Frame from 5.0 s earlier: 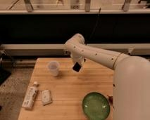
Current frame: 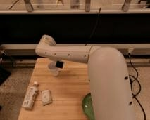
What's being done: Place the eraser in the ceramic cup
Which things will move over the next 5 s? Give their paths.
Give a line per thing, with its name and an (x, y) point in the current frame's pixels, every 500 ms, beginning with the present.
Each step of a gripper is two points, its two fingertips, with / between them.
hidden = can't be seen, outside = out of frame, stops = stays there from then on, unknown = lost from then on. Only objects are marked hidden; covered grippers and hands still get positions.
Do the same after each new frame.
black eraser: (60, 64) (60, 64) (60, 64) (60, 64) (57, 61) (55, 61) (53, 63) (53, 64) (54, 65) (53, 66) (53, 68)
robot's right gripper: (61, 63)/(60, 63) (61, 63)/(60, 63) (61, 63)/(60, 63) (60, 63)/(60, 63) (58, 59)/(57, 59) (55, 60)/(54, 60) (53, 61)/(52, 61) (54, 62)/(51, 62) (59, 62)/(47, 64) (61, 62)/(46, 65) (62, 62)/(47, 64)

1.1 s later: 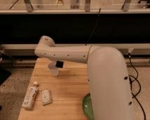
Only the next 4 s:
black eraser: (60, 64) (59, 63) (57, 60) (54, 62) (53, 63) (53, 64) (54, 65) (53, 66) (53, 68)
robot's right gripper: (61, 63)/(60, 63) (60, 62)/(59, 62) (58, 59)/(57, 59) (54, 60)/(53, 60) (53, 61)/(52, 62) (55, 62)/(51, 63) (60, 62)/(47, 64) (61, 62)/(46, 65) (62, 62)/(47, 64)

